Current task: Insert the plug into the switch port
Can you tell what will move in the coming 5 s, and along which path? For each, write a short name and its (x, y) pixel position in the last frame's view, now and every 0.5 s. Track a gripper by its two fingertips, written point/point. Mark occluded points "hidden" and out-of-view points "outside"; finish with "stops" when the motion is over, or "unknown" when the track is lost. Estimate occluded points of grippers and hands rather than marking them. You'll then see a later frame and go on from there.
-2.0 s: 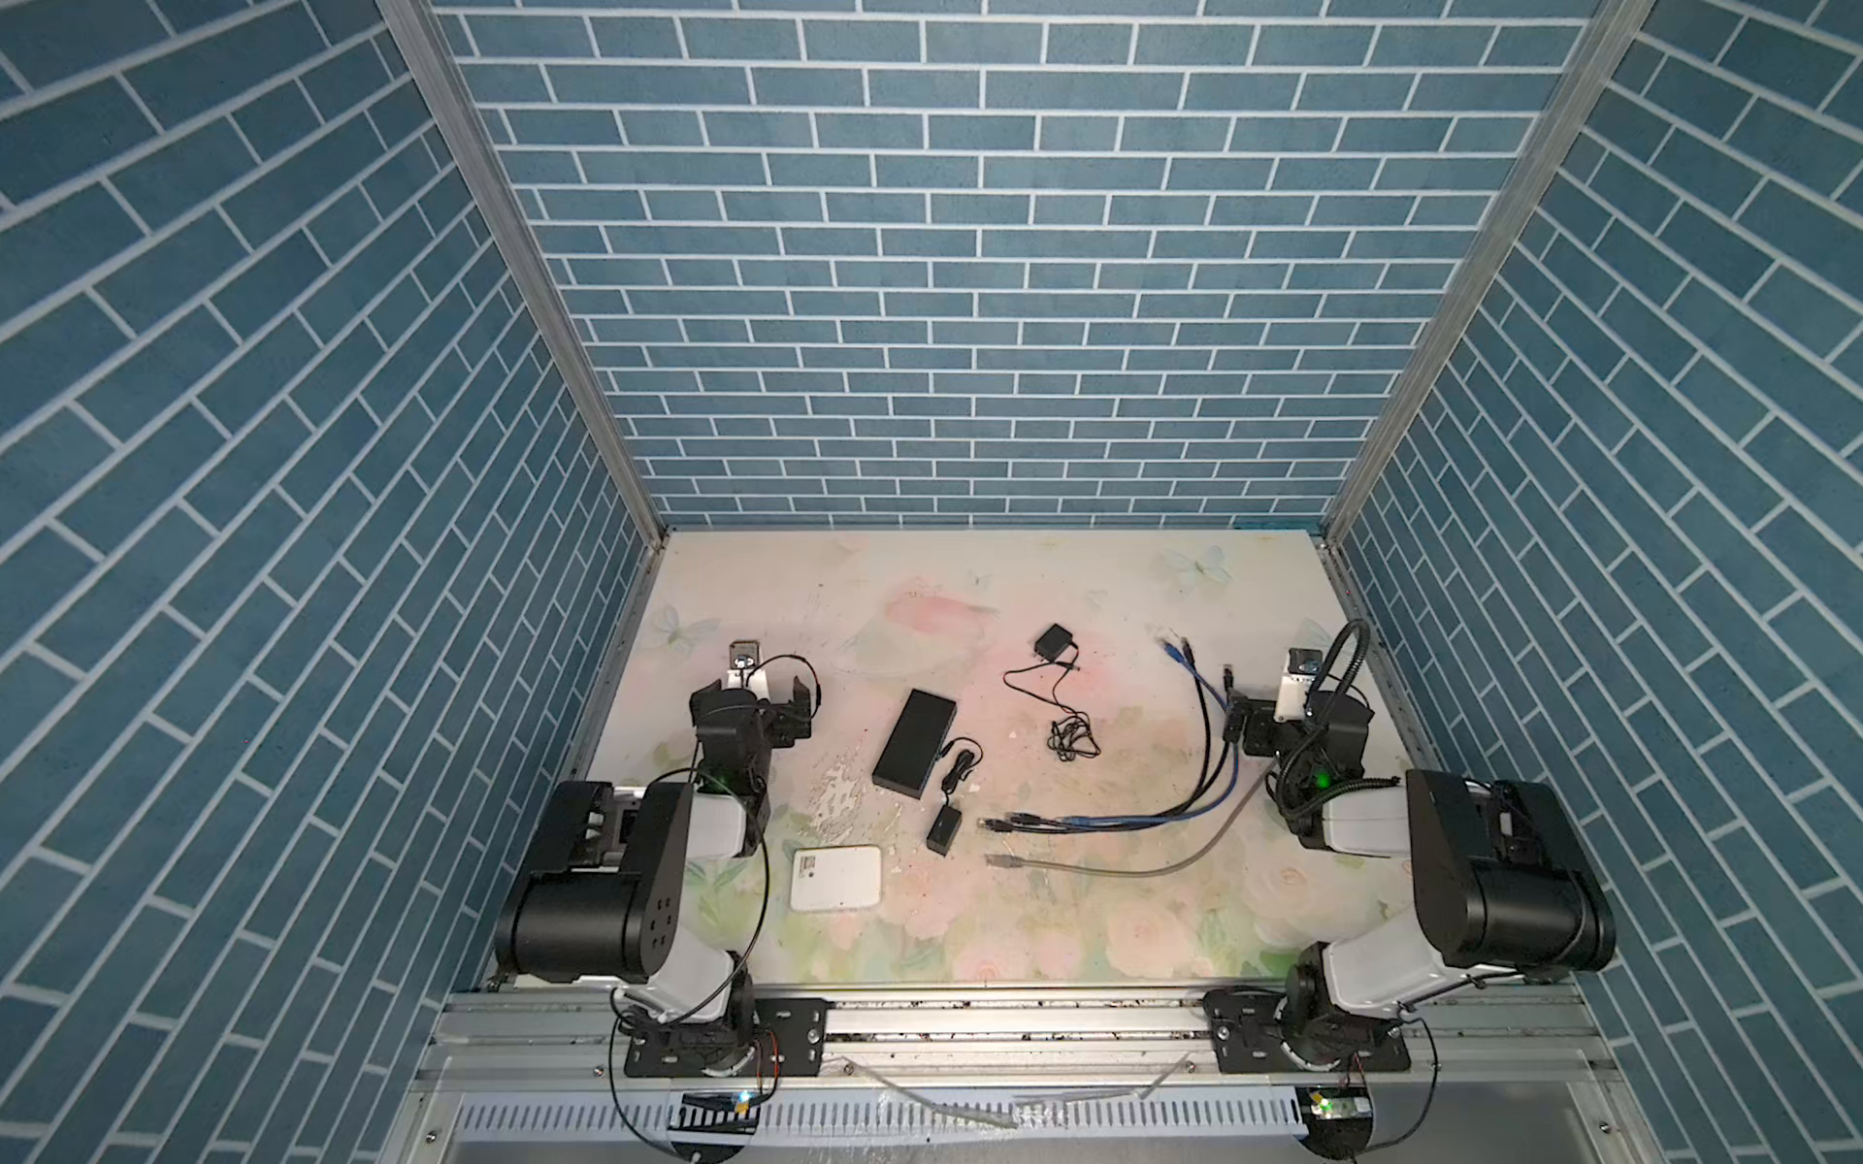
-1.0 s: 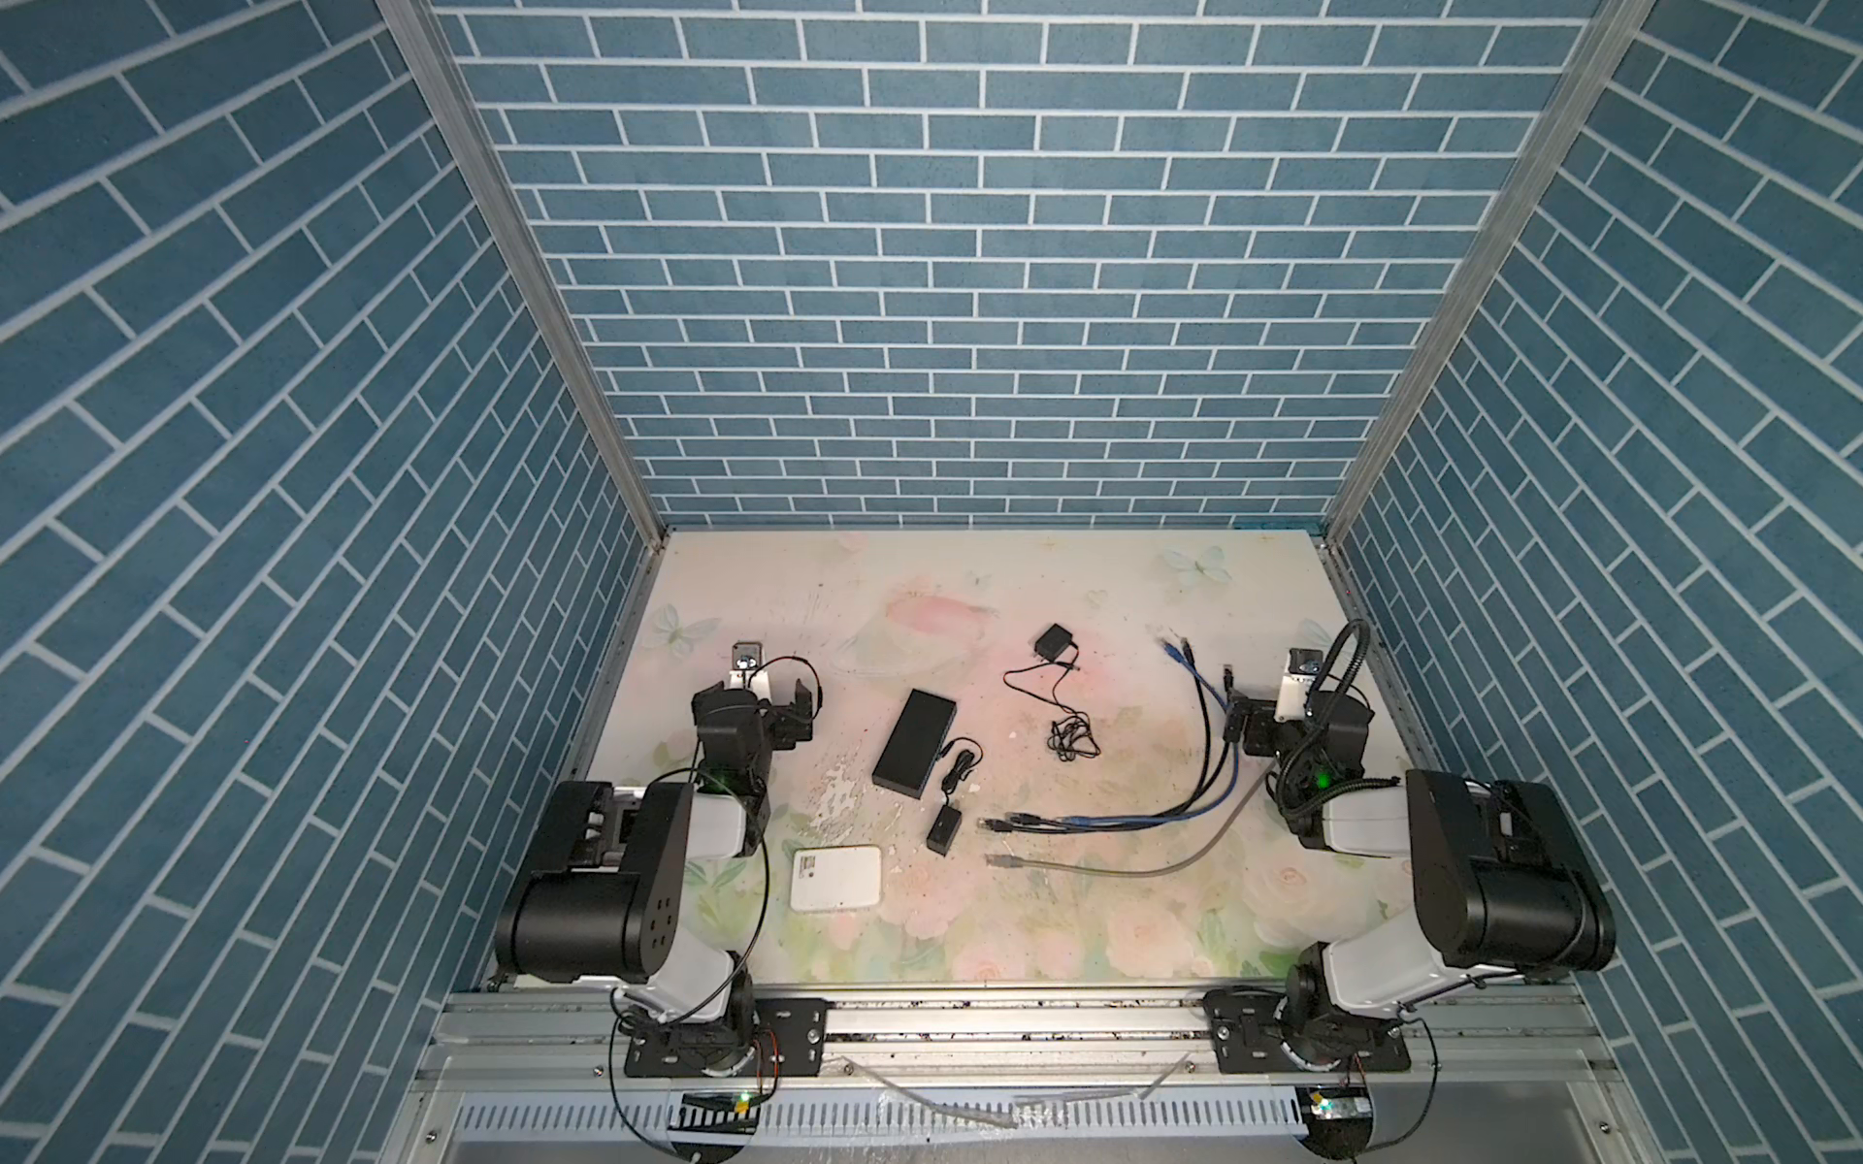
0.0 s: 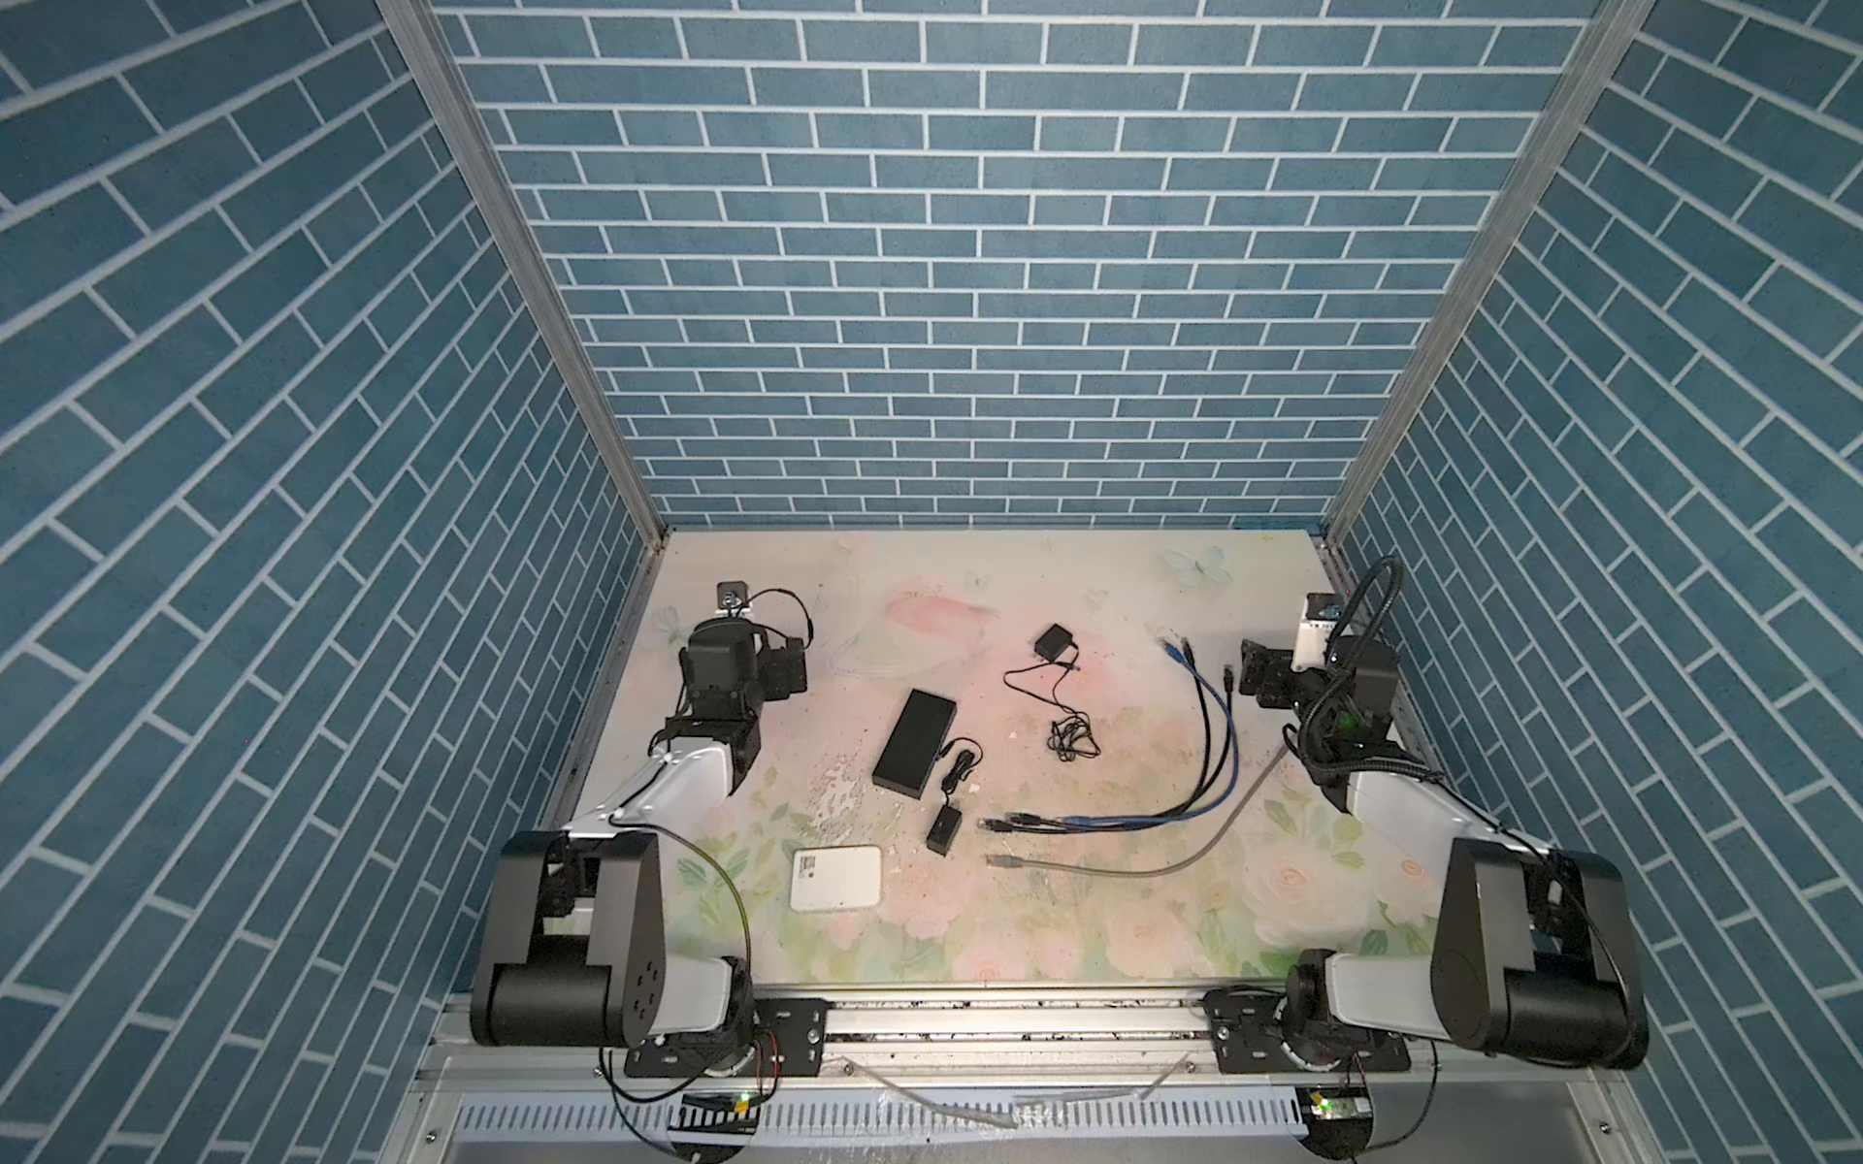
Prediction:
robot's left gripper: (715, 648)/(789, 642) (750, 692)/(823, 679) (805, 717)/(877, 705) (838, 740)/(909, 729) (858, 745)/(931, 751) (864, 741)/(936, 750) (875, 728)/(946, 734) (862, 733)/(936, 735) stops
robot's right gripper: (1246, 643)/(1309, 648) (1215, 669)/(1273, 680) (1151, 698)/(1198, 706) (1080, 704)/(1119, 704) (1061, 700)/(1099, 698) (1068, 678)/(1095, 673) (1053, 684)/(1076, 668) stops

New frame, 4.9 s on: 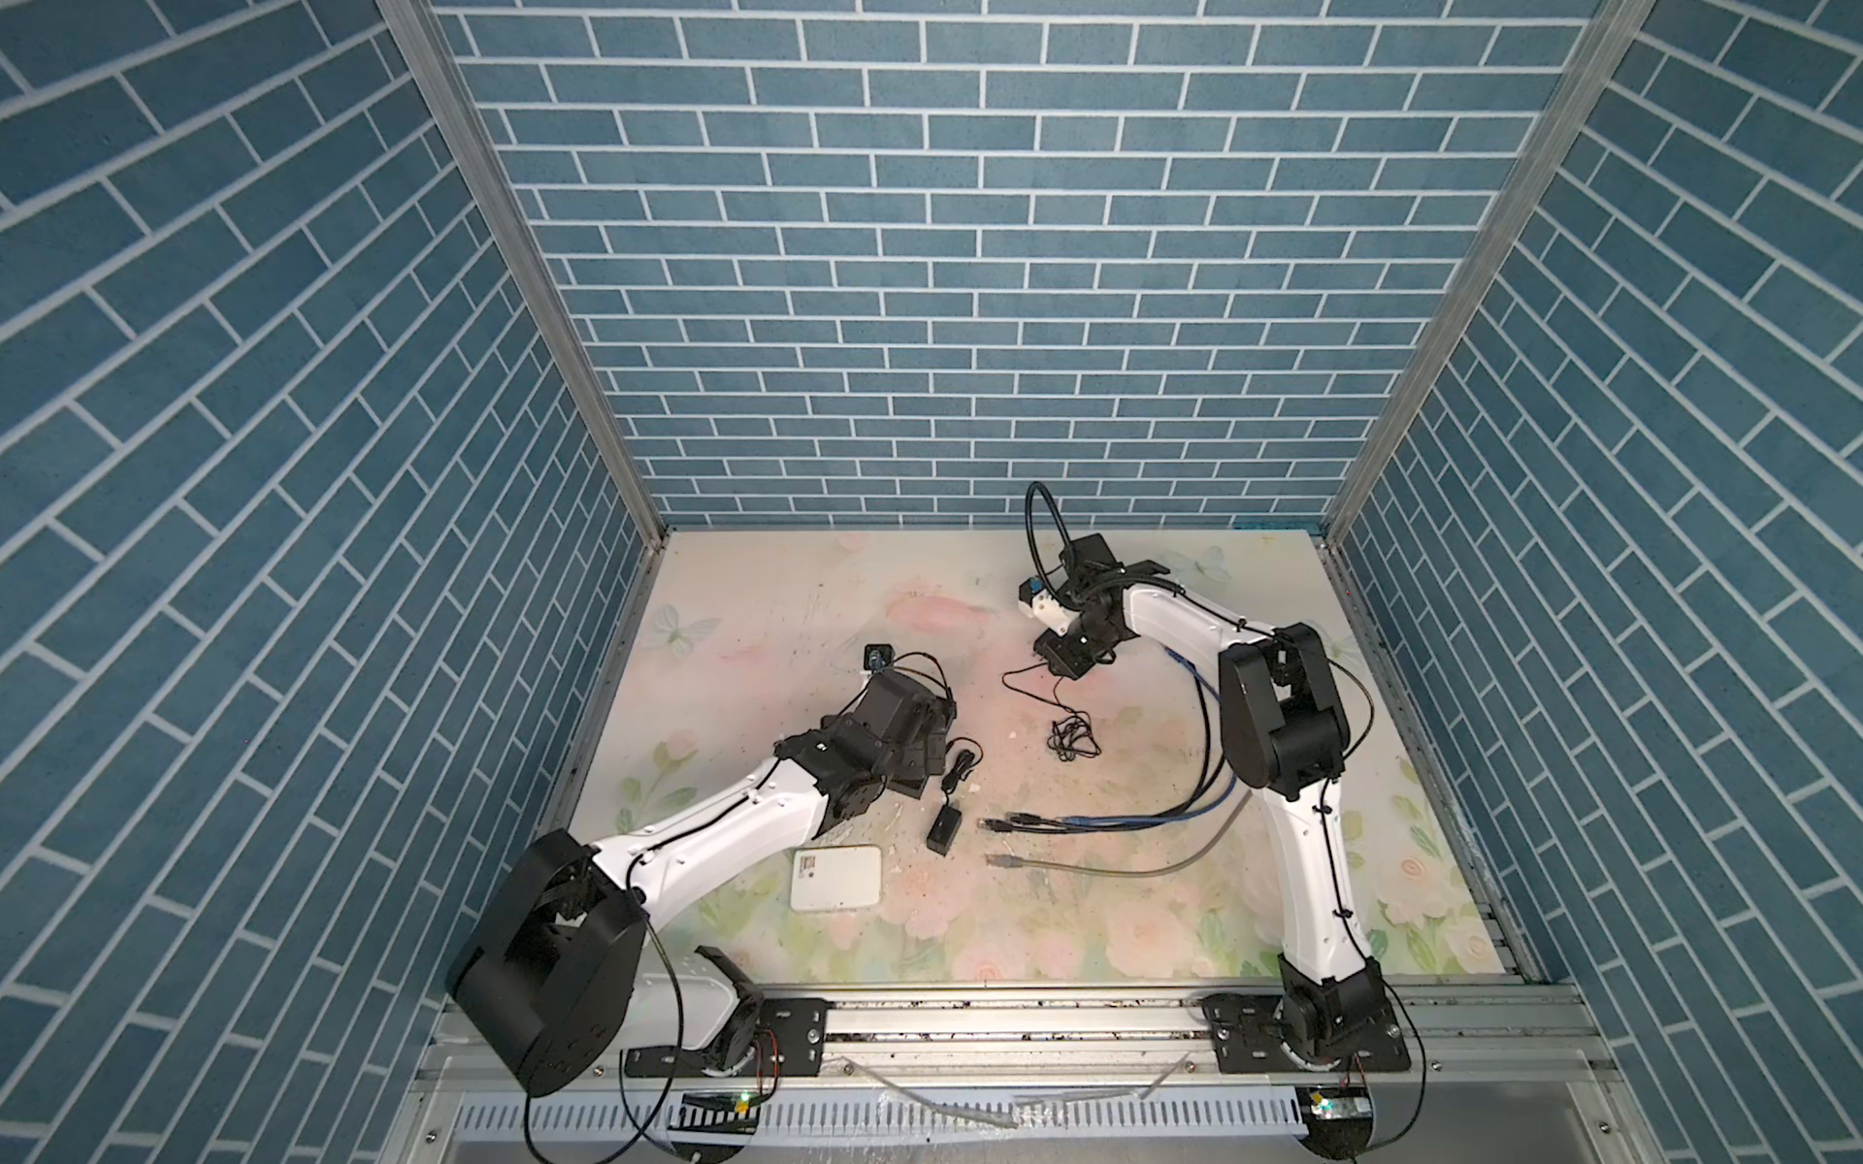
robot's left gripper: (858, 730)/(931, 730) (877, 703)/(950, 708) (929, 650)/(998, 673) (1005, 650)/(1047, 681) (1022, 665)/(1032, 678) (1026, 672)/(1027, 674) (1028, 687)/(1029, 689) (1026, 692)/(1027, 694) (1025, 702)/(1026, 704) stops
robot's right gripper: (1054, 671)/(1064, 662) (1061, 676)/(1063, 675) (1067, 649)/(1069, 648) (1080, 668)/(1081, 667) (1081, 679)/(1083, 678) (1079, 689)/(1082, 686) (1069, 693)/(1078, 689) stops

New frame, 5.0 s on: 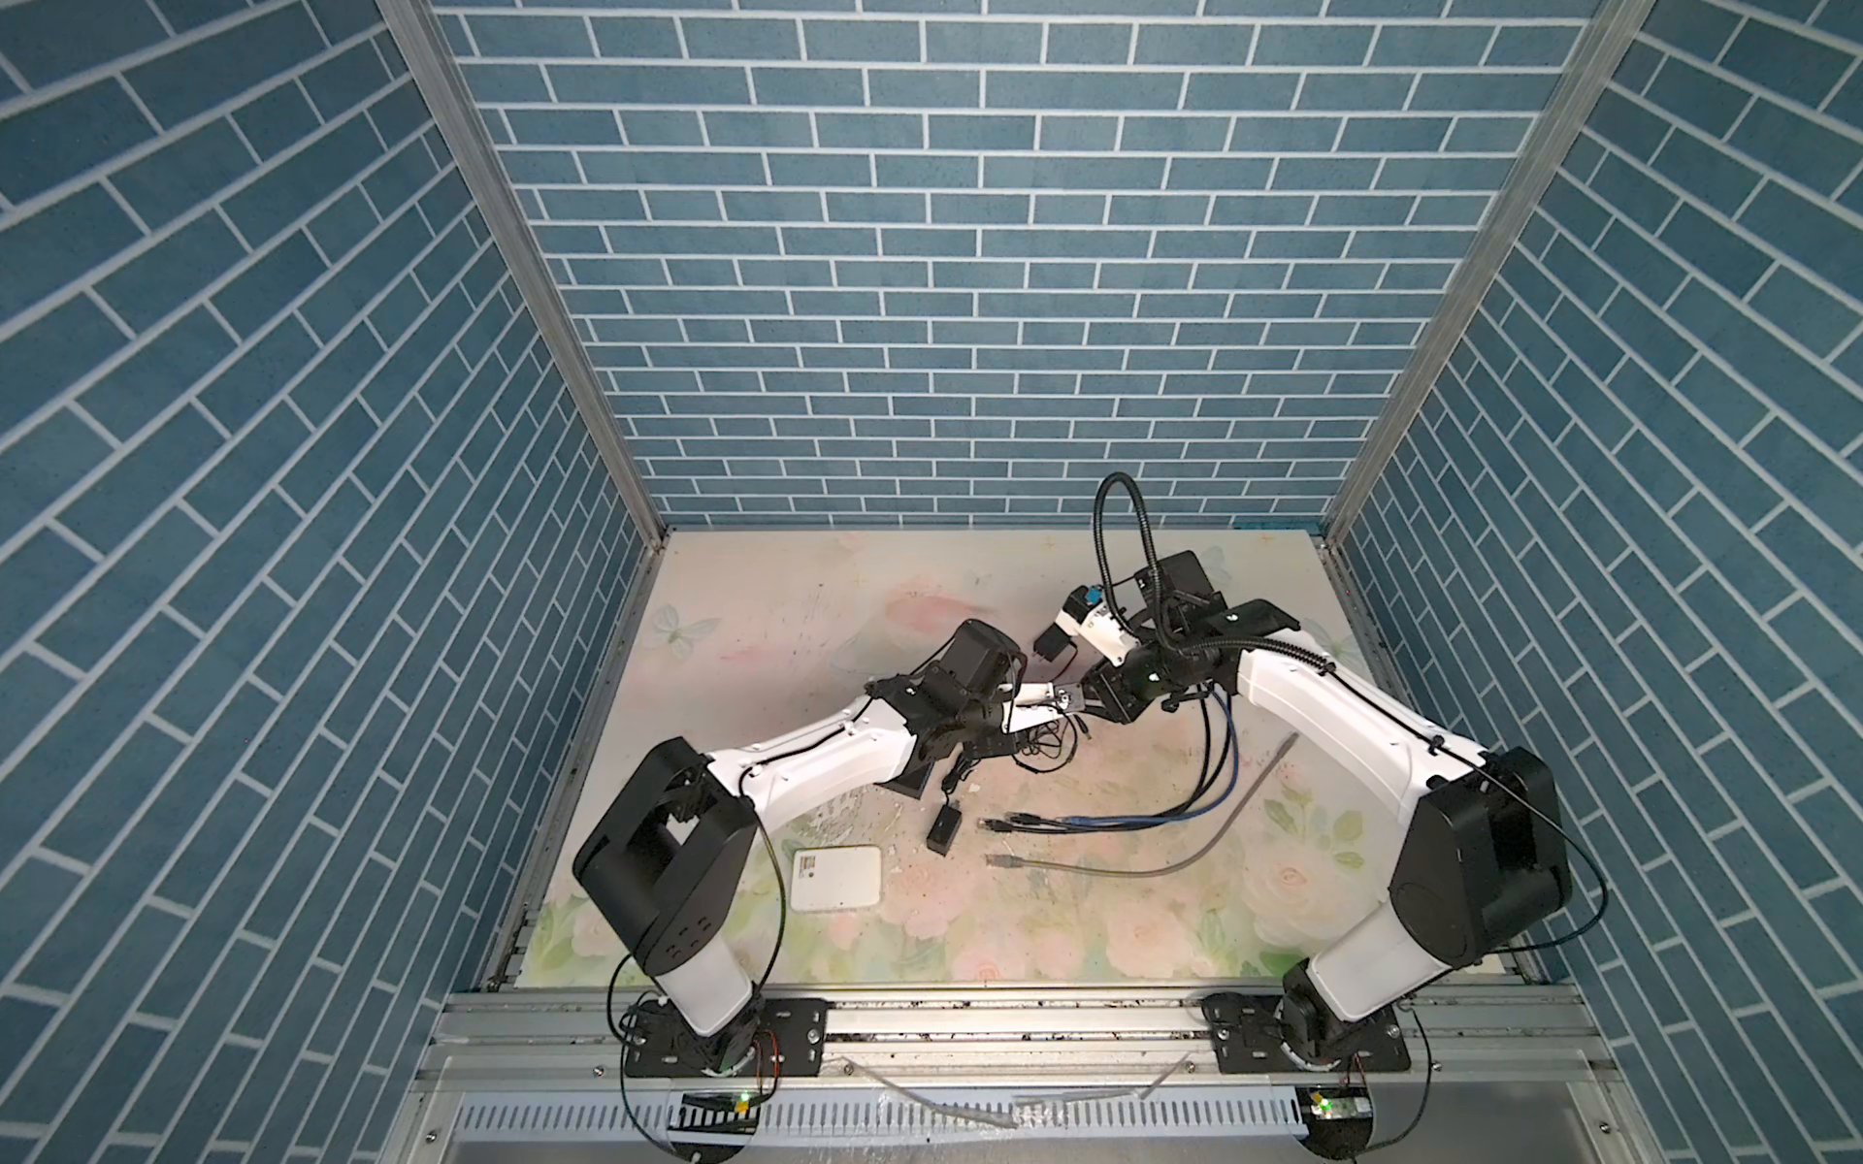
black network switch: (914, 742) (914, 742) (914, 742) (914, 742) (914, 742) (914, 742) (914, 742) (911, 740) (908, 736) (929, 710) (969, 719)
robot's left gripper: (1020, 707)/(1020, 709) (1020, 707)/(1020, 709) (1020, 705)/(1020, 708) (1007, 665)/(1019, 689) (947, 615)/(1000, 659) (901, 641)/(968, 672) (877, 718)/(940, 745) (881, 734)/(934, 757) (886, 729)/(929, 746) (892, 708)/(937, 723) (953, 703)/(991, 733)
robot's right gripper: (1070, 705)/(1081, 695) (1067, 719)/(1076, 710) (1071, 721)/(1074, 719) (1062, 706)/(1064, 705) (1051, 686)/(1053, 686) (1063, 666)/(1065, 666) (1070, 663)/(1073, 663) (1068, 666)/(1071, 666) (1067, 668)/(1070, 668) (1061, 654)/(1063, 654) (1060, 636)/(1062, 636)

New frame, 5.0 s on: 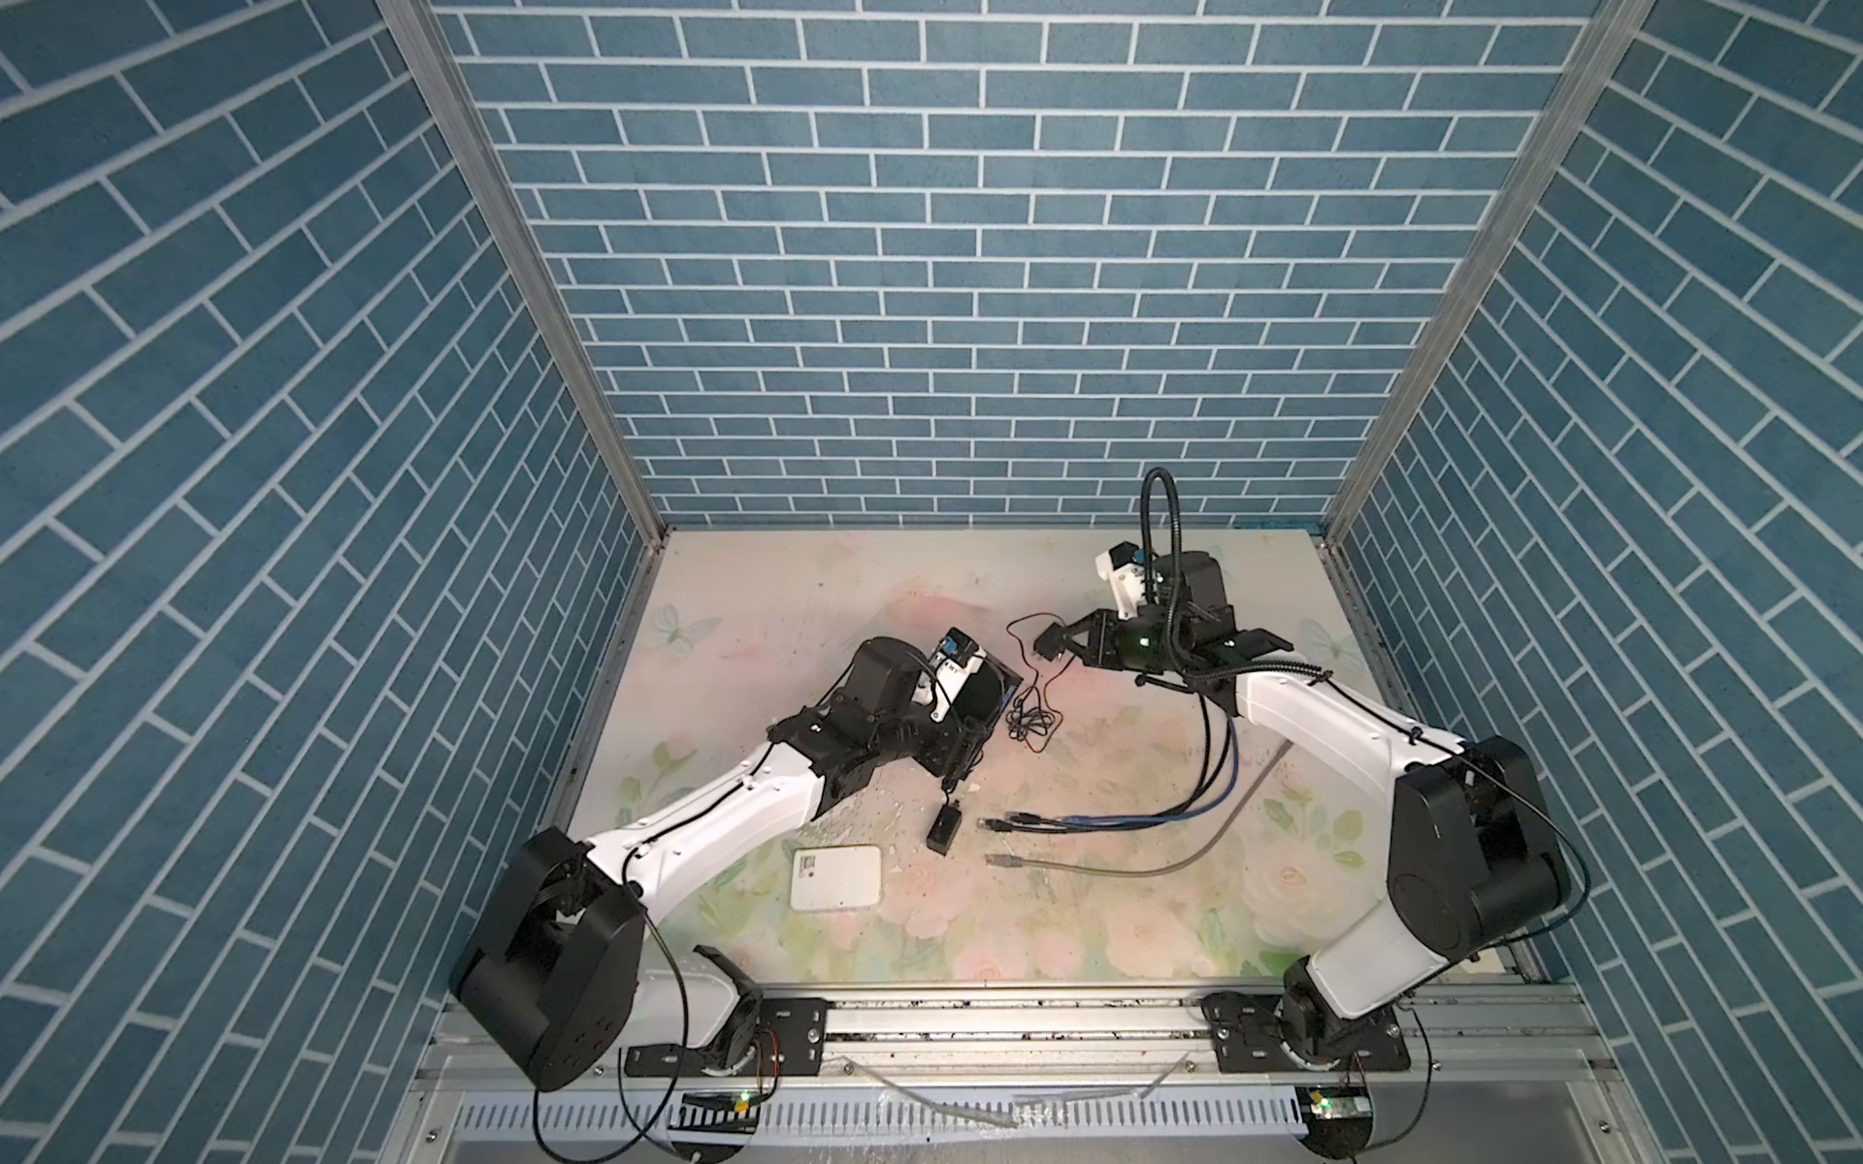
black network switch: (969, 719) (1006, 721) (1015, 710) (1016, 709) (1019, 712) (1022, 712) (1025, 710) (1027, 708) (1024, 705) (1014, 701) (1003, 697)
robot's left gripper: (953, 703)/(991, 733) (997, 701)/(1027, 745) (1001, 676)/(1033, 719) (1003, 674)/(1035, 717) (1006, 683)/(1038, 725) (1010, 683)/(1042, 725) (1015, 685)/(1047, 727) (1017, 674)/(1051, 713) (1016, 677)/(1050, 714) (1006, 667)/(1040, 702) (991, 666)/(1026, 698)

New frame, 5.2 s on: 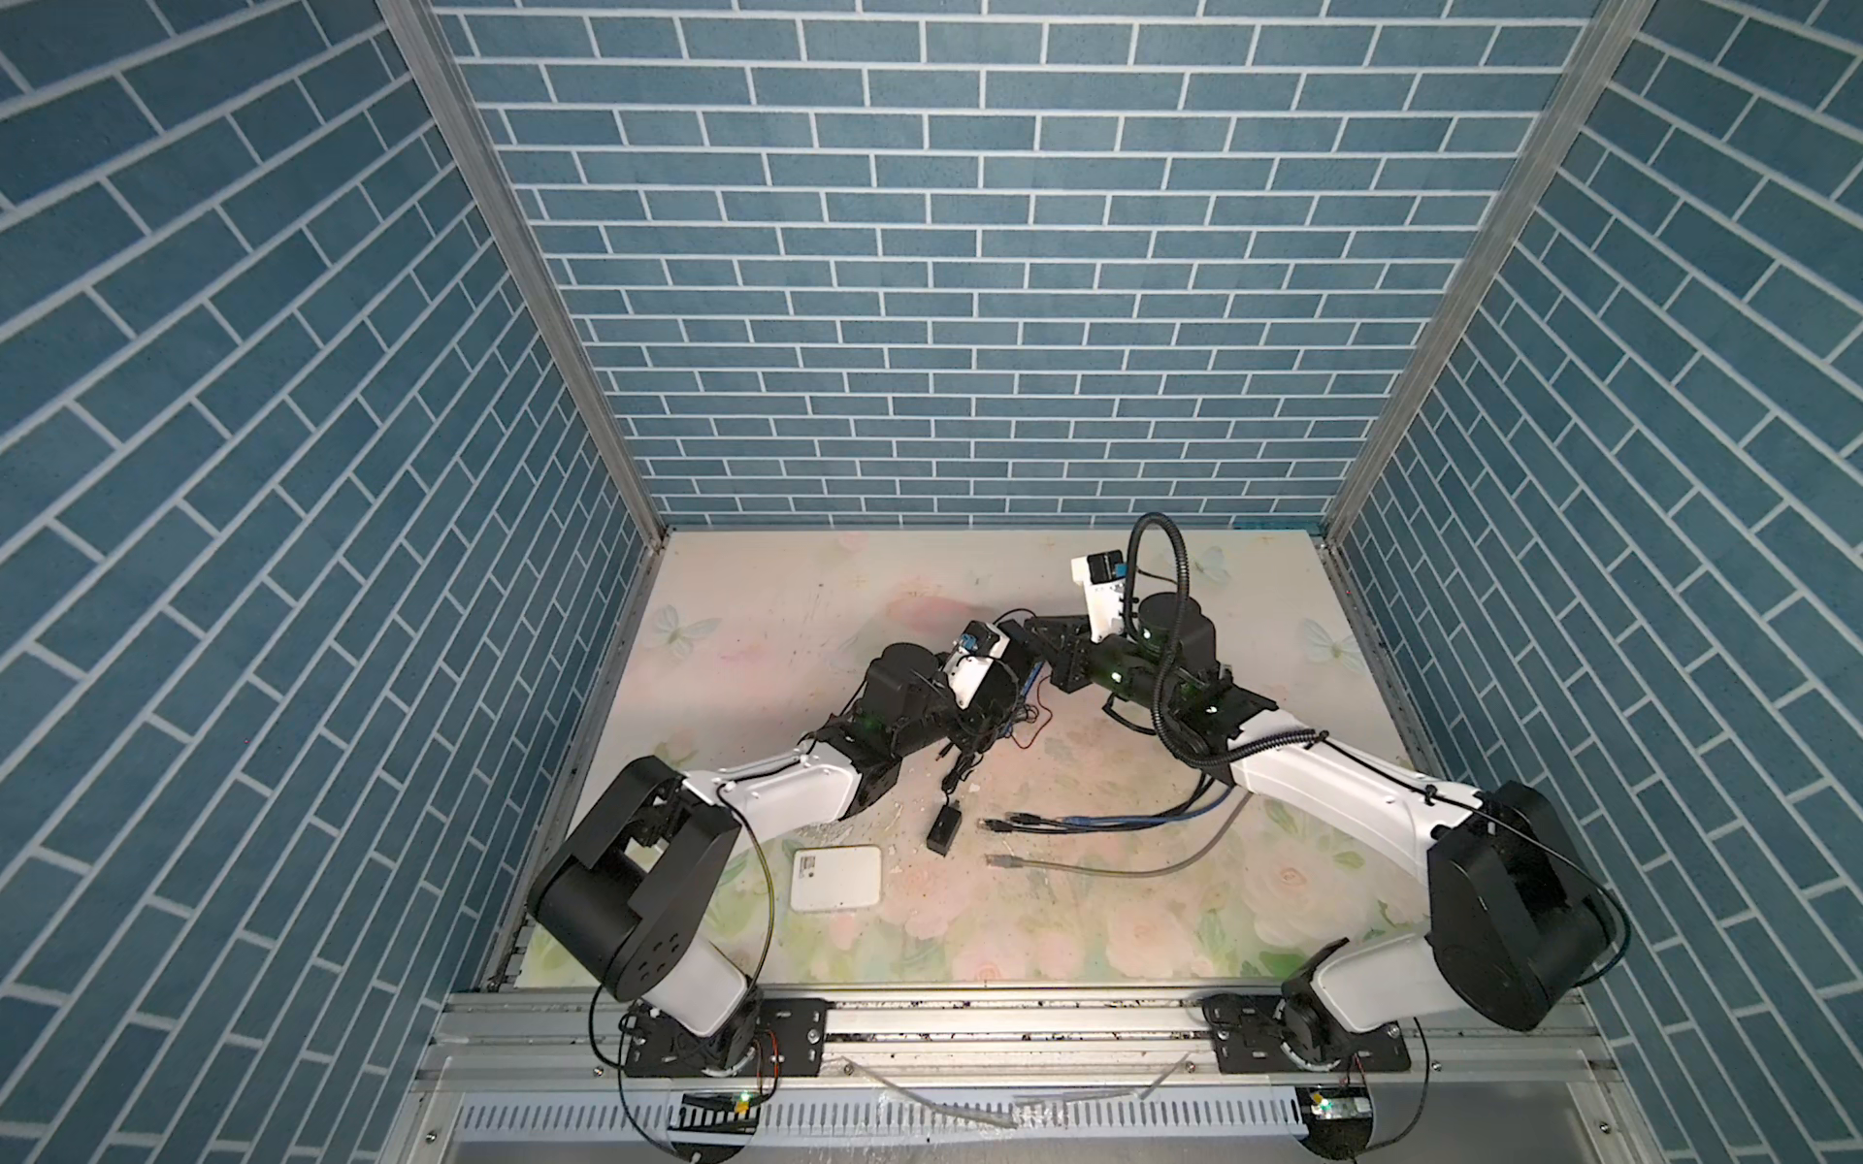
black network switch: (998, 695) (996, 698) (988, 697) (990, 689) (1024, 692) (1047, 718) (1020, 726) (998, 713) stops
robot's left gripper: (985, 662)/(1021, 693) (976, 660)/(1013, 691) (970, 699)/(1006, 728) (969, 658)/(1008, 685) (1006, 689)/(1044, 714) (1029, 711)/(1064, 740) (1000, 710)/(1032, 742) (977, 691)/(1019, 732) (972, 669)/(1026, 712) stops
robot's right gripper: (1025, 632)/(1027, 632) (1020, 632)/(1022, 632) (1020, 659)/(1022, 659) (1069, 667)/(1094, 667) (1141, 663)/(1174, 666) (1151, 680)/(1184, 683) (1133, 670)/(1165, 669) (1109, 708)/(1137, 695) (1116, 744)/(1132, 723) (1121, 809)/(1129, 790) (1116, 829)/(1121, 817)

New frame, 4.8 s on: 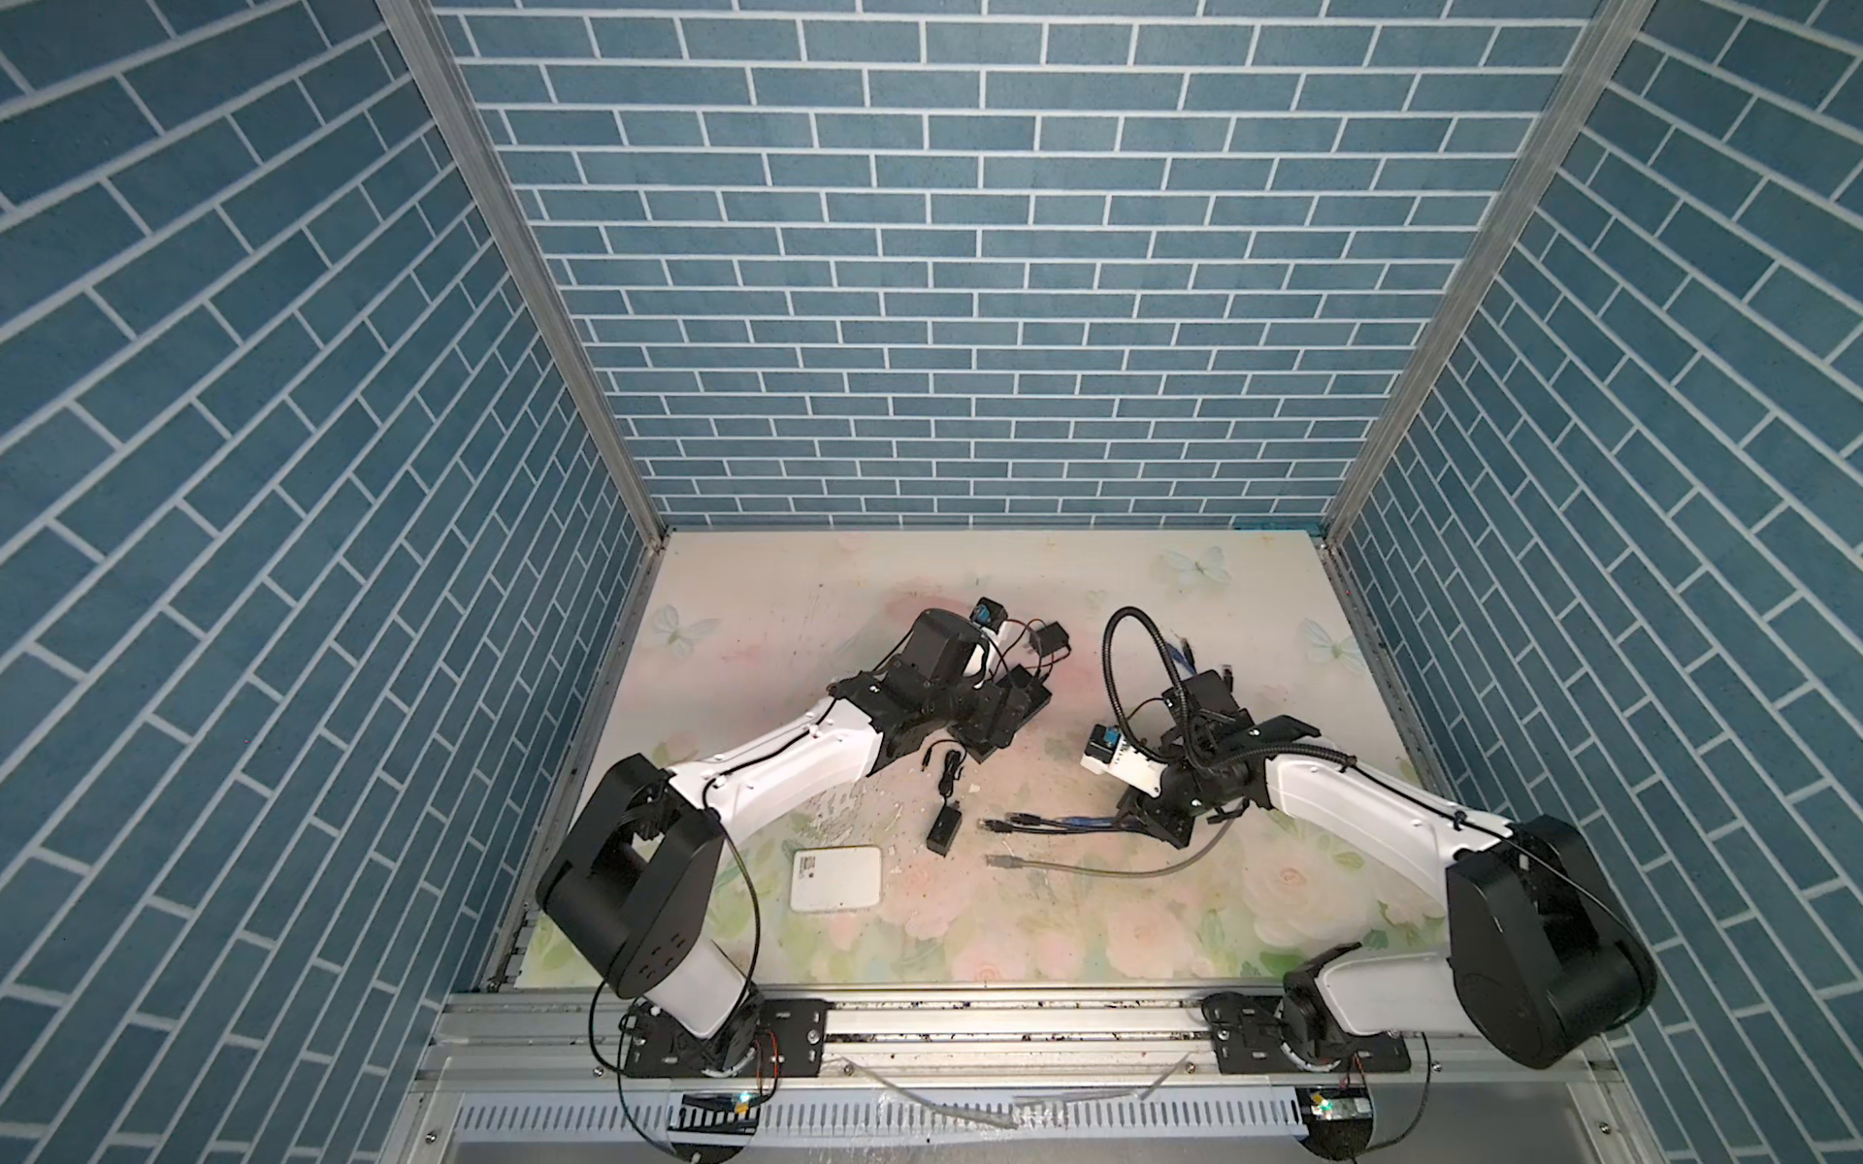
robot's left gripper: (963, 670)/(1025, 702) (958, 673)/(1020, 703) (961, 673)/(1022, 704) (959, 681)/(1013, 729) (968, 669)/(1012, 729) (995, 678)/(1025, 745) (1028, 703)/(1037, 762) (1034, 724)/(1036, 766) (1039, 735)/(1039, 763) (1043, 751)/(1042, 766) (1048, 755)/(1047, 766)
robot's right gripper: (1117, 827)/(1122, 813) (1118, 829)/(1121, 819) (1117, 810)/(1117, 808) (1111, 778)/(1112, 777) (1101, 769)/(1101, 767) (1096, 766)/(1096, 764) (1094, 765)/(1094, 764) (1092, 769)/(1092, 767) (1091, 779)/(1091, 777) (1090, 780)/(1090, 778) (1074, 778)/(1078, 755)

